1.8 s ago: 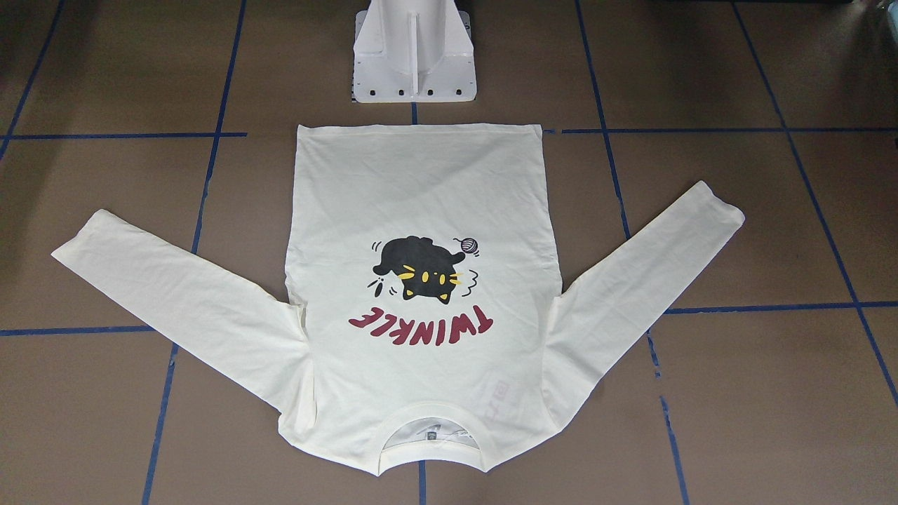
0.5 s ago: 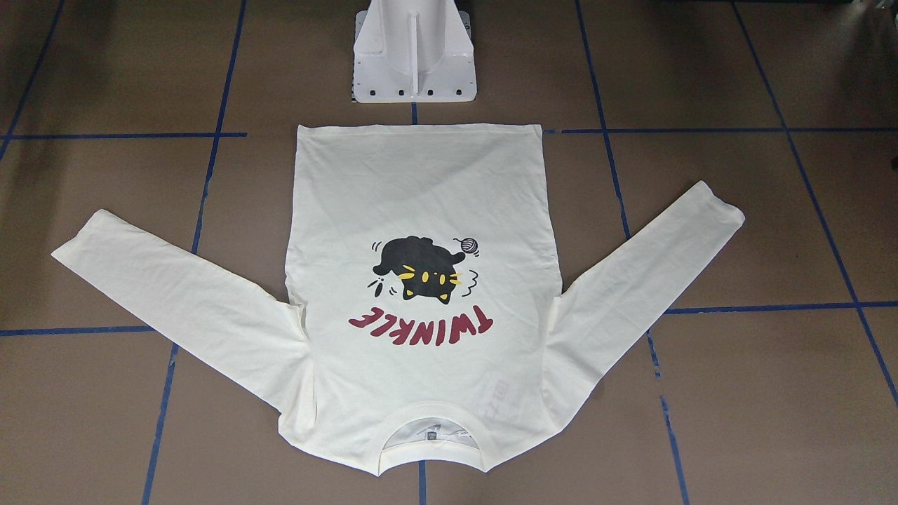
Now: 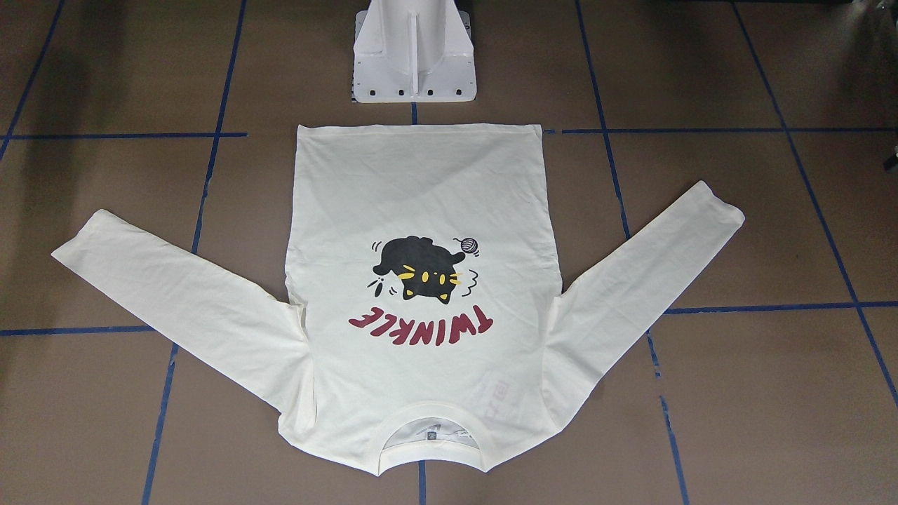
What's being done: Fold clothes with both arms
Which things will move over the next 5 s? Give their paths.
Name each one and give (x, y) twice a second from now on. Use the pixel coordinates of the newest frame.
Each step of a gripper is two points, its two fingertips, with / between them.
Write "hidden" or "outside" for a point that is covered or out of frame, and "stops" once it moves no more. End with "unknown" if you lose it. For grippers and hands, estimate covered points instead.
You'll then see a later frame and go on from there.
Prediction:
white long-sleeve cat shirt: (418, 296) (418, 296) (418, 296) (418, 296) (418, 296) (418, 296) (420, 297) (431, 300) (438, 299) (445, 297) (446, 297)
robot's right gripper: outside (60, 221)/(8, 231) (104, 224)/(55, 233) (106, 228)/(58, 235) (107, 232)/(72, 238) (94, 237)/(92, 237) (104, 245)/(103, 245) (188, 310)/(186, 310) (345, 342)/(344, 343) (484, 268)/(482, 269) (528, 235)/(527, 236)

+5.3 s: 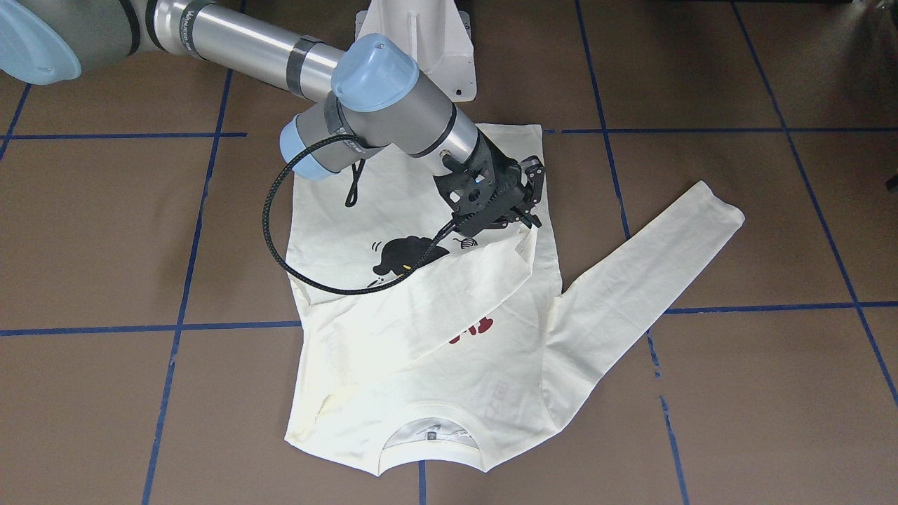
robot's left gripper: outside/(891, 192) outside/(892, 197) outside/(890, 217) (845, 216)/(805, 218) (765, 202)/(731, 212) (750, 203)/(716, 216) (748, 204)/(714, 217) (740, 207)/(713, 217) (732, 209)/(713, 216) (714, 209)/(713, 210) (666, 208)/(665, 208)
robot's right gripper: (544, 223)/(540, 225) (568, 207)/(530, 229) (529, 232)/(476, 246) (374, 280)/(314, 287) (245, 299)/(183, 311) (211, 296)/(149, 308) (209, 296)/(146, 308) (207, 296)/(144, 308) (204, 297)/(141, 309) (199, 298)/(136, 310) (146, 293)/(82, 303)

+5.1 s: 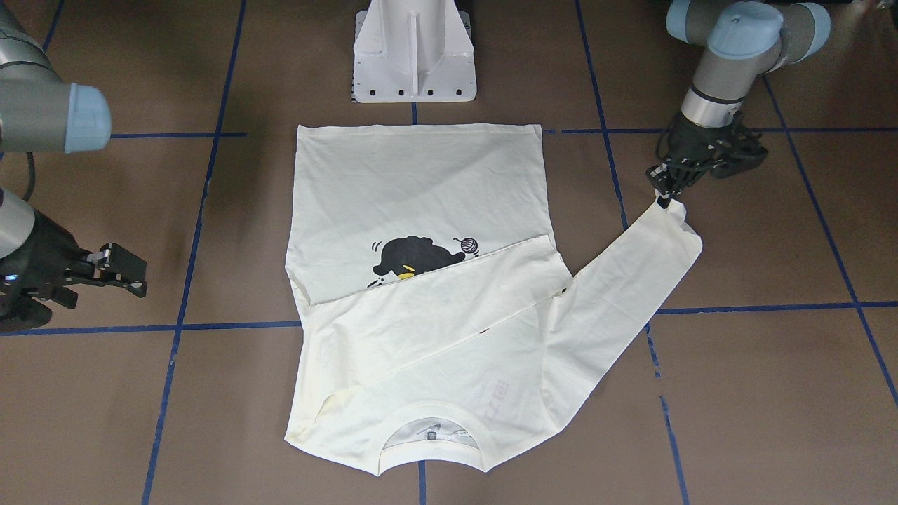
white long-sleeve cat shirt: (446, 297) (438, 298) (431, 299) stops
robot's left gripper: (658, 210)/(657, 210) (566, 213)/(566, 213) (412, 237)/(411, 238) (320, 257)/(319, 257) (298, 246)/(271, 251) (333, 238)/(279, 244) (455, 226)/(402, 223) (557, 177)/(504, 169) (575, 170)/(522, 162) stops
robot's right gripper: (137, 291)/(73, 302) (74, 279)/(9, 287) (66, 276)/(2, 283) (66, 277)/(2, 285) (67, 278)/(2, 285) (89, 269)/(27, 274) (189, 219)/(133, 220) (296, 163)/(248, 162) (327, 137)/(284, 135) stops

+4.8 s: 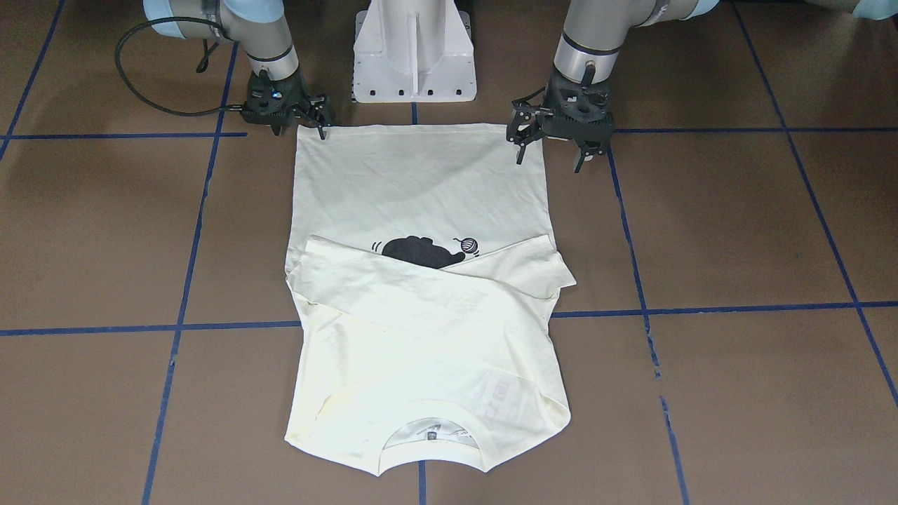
robot's left gripper: (572, 172)/(520, 164) (571, 172)/(519, 164) (572, 172)/(519, 164) (572, 173)/(519, 164) (572, 170)/(521, 165) (541, 133)/(500, 136) (532, 109)/(495, 116) (539, 114)/(503, 122) (539, 121)/(508, 129) (539, 126)/(511, 134) (532, 130)/(516, 134)
robot's right gripper: (324, 138)/(282, 135) (322, 138)/(284, 134) (315, 137)/(294, 135) (306, 135)/(305, 135) stops

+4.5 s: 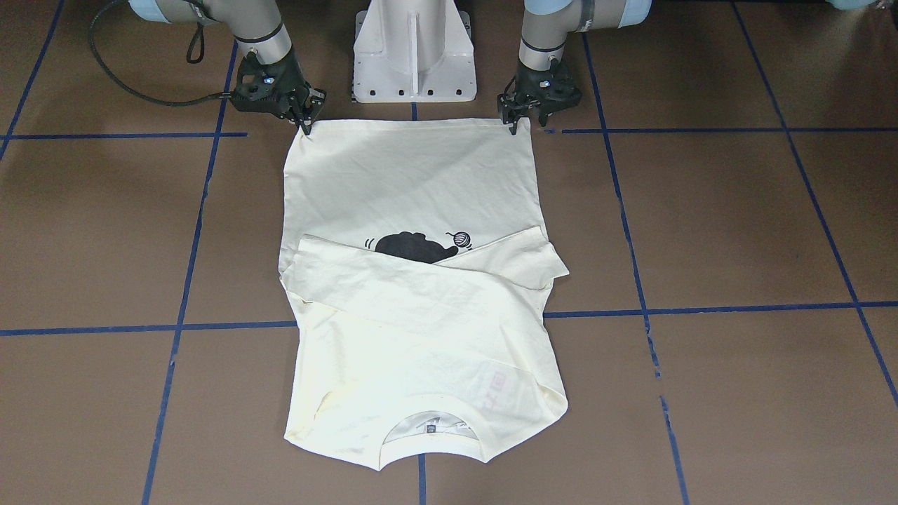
white long-sleeve cat shirt: (418, 292) (419, 290) (421, 288) (415, 260) (408, 227) (407, 229) (410, 253) (414, 277) (412, 285) (409, 291) (407, 296)
robot's left gripper: (539, 126)/(511, 134) (532, 130)/(516, 134) (518, 127)/(517, 127) (511, 109)/(511, 109) (499, 56)/(498, 56) (490, 44)/(489, 44) (506, 85)/(506, 85) (535, 151)/(534, 151) (547, 240)/(546, 240) (563, 295)/(562, 295) (553, 304)/(552, 304)
robot's right gripper: (308, 133)/(307, 133) (308, 133)/(307, 133) (307, 132)/(306, 132) (289, 110)/(288, 110) (278, 68)/(277, 68) (278, 80)/(277, 80) (265, 156)/(264, 156) (262, 238)/(261, 237) (271, 324)/(270, 323) (274, 364)/(273, 364) (279, 367)/(278, 366)

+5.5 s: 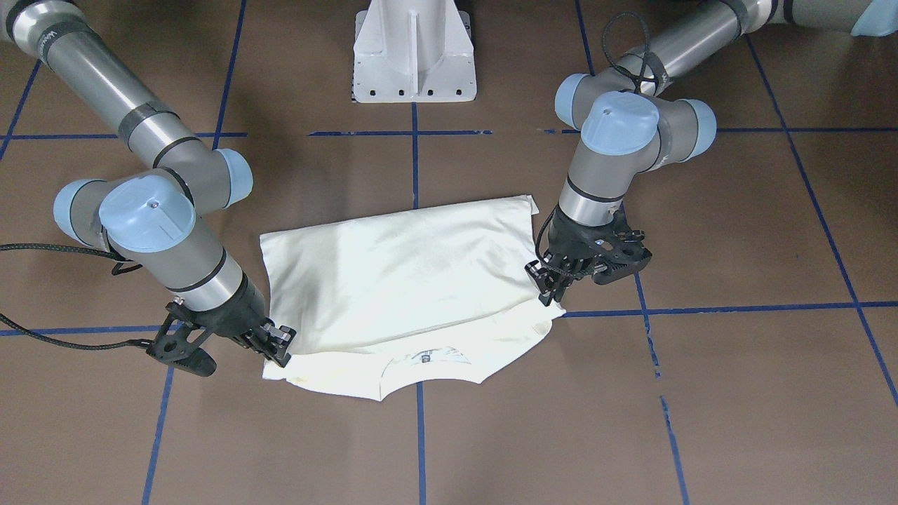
white long-sleeve cat shirt: (407, 296) (407, 297) (407, 298) (407, 299) (400, 292) (356, 253) (323, 223) (320, 217) (317, 212) stops
robot's left gripper: (549, 303)/(547, 304) (564, 286)/(525, 299) (539, 232)/(493, 242) (533, 217)/(486, 225) (531, 215)/(483, 223) (523, 209)/(476, 215) (514, 196)/(466, 200) (492, 179)/(446, 183) (475, 173)/(438, 189) (474, 181)/(442, 199) (466, 189)/(441, 203)
robot's right gripper: (285, 363)/(281, 362) (288, 363)/(251, 356) (285, 298)/(241, 295) (291, 257)/(252, 256) (283, 253)/(275, 253) (253, 205)/(251, 205) (245, 113)/(243, 113) (273, 84)/(251, 90) (280, 107)/(240, 121) (283, 117)/(242, 131) (283, 117)/(243, 131)

